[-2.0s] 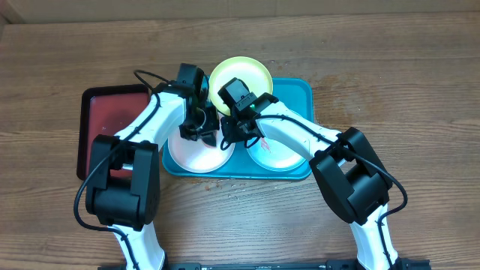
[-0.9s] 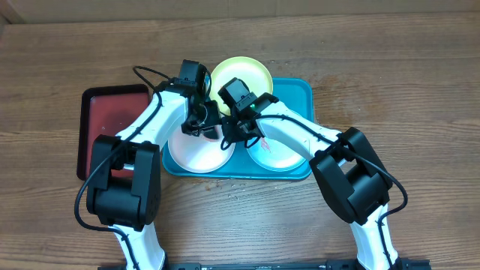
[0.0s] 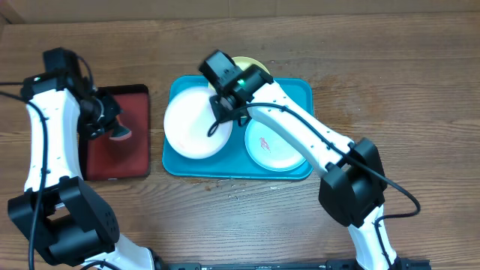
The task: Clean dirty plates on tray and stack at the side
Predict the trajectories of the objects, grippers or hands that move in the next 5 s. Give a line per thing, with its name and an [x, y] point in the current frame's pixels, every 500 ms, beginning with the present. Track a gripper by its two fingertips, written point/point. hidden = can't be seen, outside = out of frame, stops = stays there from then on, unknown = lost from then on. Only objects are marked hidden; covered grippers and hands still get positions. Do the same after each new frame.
pale pink plate: [198, 122] [204, 92] [206, 89] [201, 101] [228, 91] [323, 80] [354, 95] [356, 99] stops
yellow plate: [241, 87] [241, 87] [241, 87] [241, 87] hidden [241, 87] [241, 87] [241, 87] [241, 87] [236, 89] [214, 97]
robot's left gripper: [116, 124]/[117, 124] [107, 126]/[107, 126] stops
robot's right gripper: [230, 109]/[230, 109] [229, 80]/[230, 80] [219, 77]/[219, 77] [226, 80]/[226, 80] [265, 80]/[265, 80] [368, 84]/[368, 84] [382, 106]/[390, 111] [367, 66]/[382, 73] [267, 56]/[294, 52] [259, 90]/[277, 85] [238, 109]/[247, 106]

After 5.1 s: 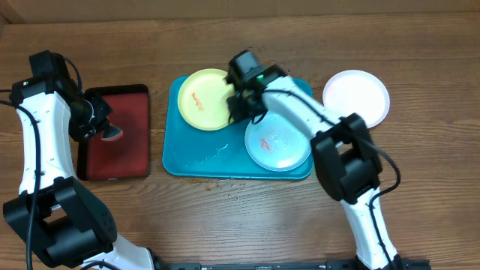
yellow plate: [209, 99] [204, 104] [203, 110] [205, 123] stops
pink and dark green sponge: [112, 133] [112, 133] [113, 132] [128, 125] [171, 121] [196, 127] [200, 133] [203, 134] [207, 133] stops
robot's left gripper: [106, 125]/[106, 125] [106, 125]/[106, 125] [106, 125]/[106, 125] [120, 119]/[120, 119] [176, 116]/[176, 116] [208, 119]/[208, 119] [203, 123]/[203, 123] [182, 132]/[183, 132] [202, 123]/[205, 122] [205, 124]/[211, 123] [199, 119]/[210, 117]
robot's right gripper: [231, 119]/[242, 115] [224, 90]/[241, 83] [227, 104]/[235, 101] [239, 119]/[239, 119] [240, 123]/[240, 123] stops

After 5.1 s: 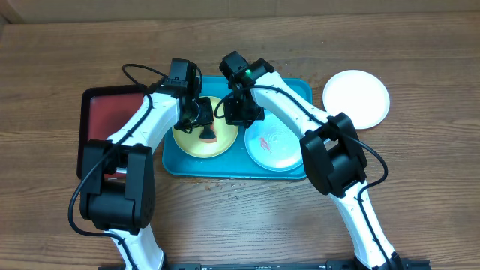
pink and dark green sponge: [208, 133] [198, 133] [191, 128] [200, 123] [202, 130] [203, 133] [211, 135] [200, 139] [201, 137] [203, 136] [190, 130]
robot's left gripper: [199, 119]/[210, 117] [204, 121]/[205, 121] [181, 114]/[182, 114] [207, 112]/[207, 112] [193, 122]/[193, 122] [198, 114]/[198, 114] [215, 125]/[215, 125] [181, 126]/[181, 126] [192, 107]/[192, 107] [203, 127]/[204, 126] [183, 122]/[183, 122]

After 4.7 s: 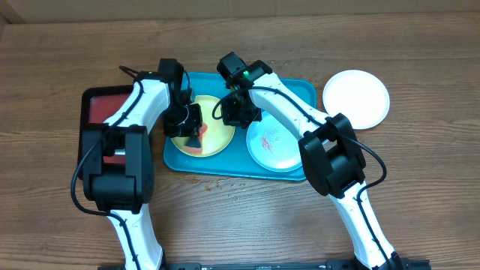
yellow plate: [203, 125] [202, 122] [202, 123] [202, 124] [201, 128] [206, 120] [225, 96] [225, 84] [240, 83] [304, 78] [356, 77]
pink and dark green sponge: [195, 141] [187, 122] [212, 134] [183, 125] [151, 124] [133, 130] stops
robot's left gripper: [194, 132]/[194, 132] [189, 109]/[189, 109] [212, 124]/[213, 124] [171, 131]/[171, 131] [142, 112]/[143, 112] [122, 122]/[122, 122] stops
robot's right gripper: [236, 125]/[236, 125] [236, 124]/[236, 124] [236, 124]/[236, 124] [236, 125]/[236, 125] [234, 125]/[234, 125] [233, 110]/[233, 110] [246, 78]/[246, 78] [253, 62]/[254, 62] [247, 76]/[247, 76] [337, 71]/[337, 71] [398, 85]/[398, 85]

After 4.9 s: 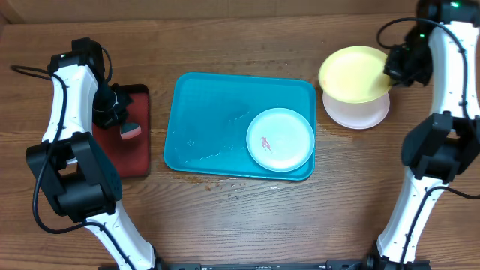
yellow plate: [355, 74] [358, 87] [358, 94] [357, 99] stops
light blue plate: [281, 140] [281, 140] [281, 140] [281, 140] [280, 140] [275, 141] [258, 142] [246, 137] [235, 131] [225, 127] [224, 128]
robot's left gripper: [122, 121]/[122, 121] [122, 121]/[122, 121] [122, 121]/[122, 121] [122, 121]/[122, 121] [122, 121]/[122, 121] [122, 121]/[122, 121] [122, 121]/[122, 121] [122, 120]/[122, 119] [117, 115]/[118, 115] [113, 122]/[120, 118] [108, 129]/[123, 118]
robot's right gripper: [391, 84]/[391, 84] [395, 93]/[395, 93] [370, 99]/[391, 110] [292, 108]/[313, 103] [286, 121]/[304, 112] [292, 128]/[299, 124] [287, 131]/[293, 130] [285, 129]/[287, 129] [277, 121]/[277, 121] [255, 124]/[255, 124] [254, 125]/[254, 125]

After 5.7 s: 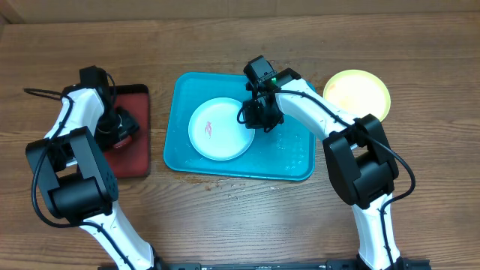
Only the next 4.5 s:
pink and dark green sponge: [122, 140] [123, 140] [123, 138] [124, 138] [124, 139] [129, 138] [128, 137] [127, 137] [116, 117] [125, 122]
robot's left gripper: [115, 144]/[130, 133] [107, 143]/[133, 124] [111, 124]/[117, 120] [102, 135]/[129, 115] [110, 124]/[118, 119] [122, 139]/[131, 133] [109, 134]/[137, 116] [122, 128]/[122, 128] [108, 99]/[108, 99] [129, 110]/[129, 110]

